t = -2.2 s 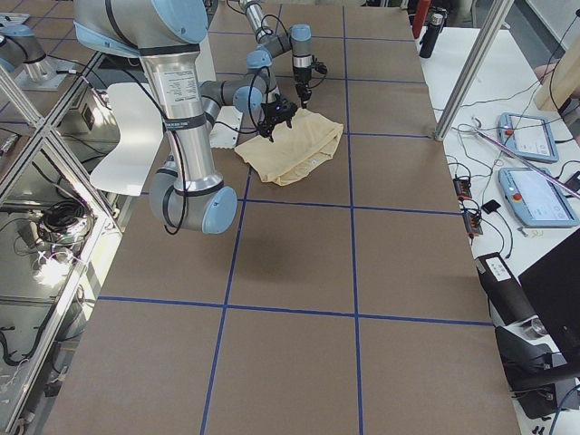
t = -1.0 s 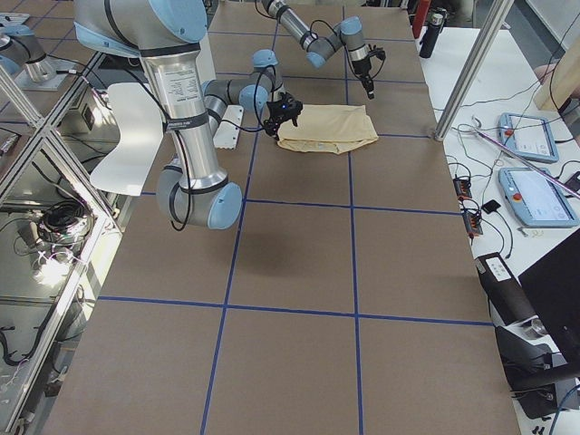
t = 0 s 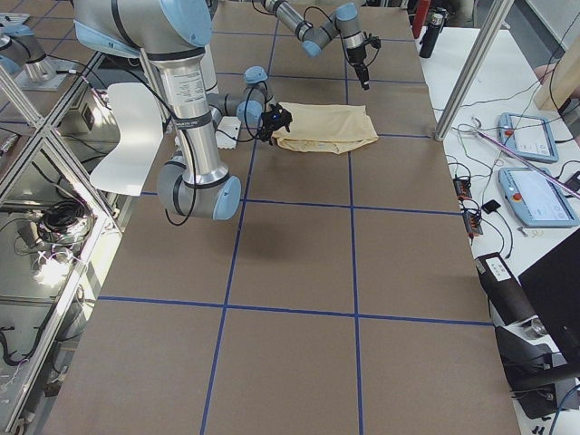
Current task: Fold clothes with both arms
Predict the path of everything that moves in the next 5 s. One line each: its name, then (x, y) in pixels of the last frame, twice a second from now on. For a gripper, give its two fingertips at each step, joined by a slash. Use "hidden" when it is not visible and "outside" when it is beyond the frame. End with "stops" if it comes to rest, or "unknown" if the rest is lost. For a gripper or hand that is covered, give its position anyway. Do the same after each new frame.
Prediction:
robot's left gripper: (365, 88)/(367, 91) (365, 88)/(367, 90) (364, 88)/(367, 90) (364, 88)/(367, 90) (362, 86)/(364, 88) (330, 86)/(333, 87) (291, 97)/(295, 98) (271, 104)/(275, 106) stops
robot's right gripper: (288, 133)/(272, 145) (290, 130)/(274, 142) (291, 131)/(275, 142) (288, 135)/(278, 142) (282, 136)/(281, 137) stops

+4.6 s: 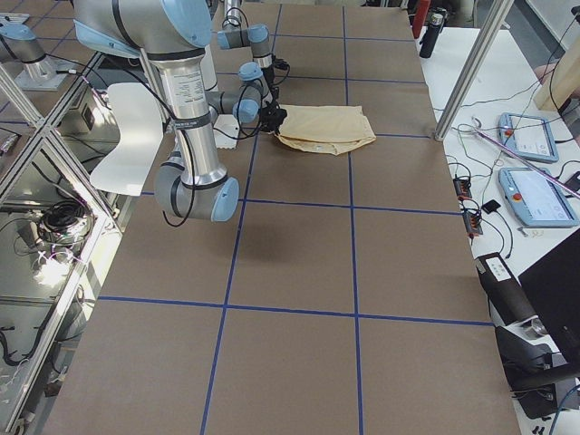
robot's left gripper: (270, 106)/(275, 108) (271, 106)/(275, 108) (273, 106)/(276, 108) (275, 106)/(275, 106) (272, 98)/(272, 98) (276, 83)/(276, 83) (309, 83)/(309, 83) (325, 91)/(325, 91) (343, 99)/(343, 99) (361, 93)/(366, 96) (366, 81)/(369, 84)
robot's right gripper: (278, 134)/(277, 134) (278, 134)/(278, 134) (278, 134)/(278, 134) (278, 134)/(278, 134) (273, 129)/(272, 130) (273, 121)/(272, 122) (305, 124)/(305, 124) (328, 130)/(328, 130) (344, 140)/(343, 140) (370, 136)/(359, 145) (380, 144)/(367, 158)

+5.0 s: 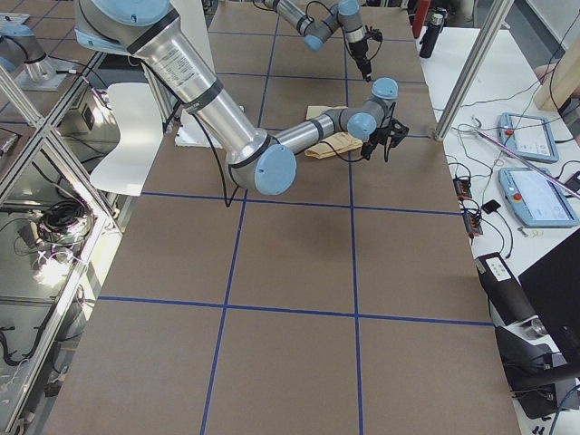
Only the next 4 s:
robot's left gripper: (366, 81)/(369, 84) (363, 49)/(362, 52) (355, 11)/(351, 16) outside outside stops
robot's right gripper: (380, 144)/(367, 158) (381, 177)/(373, 195) (363, 235)/(362, 261) (339, 268)/(338, 297) (336, 266)/(336, 295) (340, 259)/(340, 289) (341, 258)/(340, 288) (335, 260)/(335, 291) (334, 261)/(334, 292)

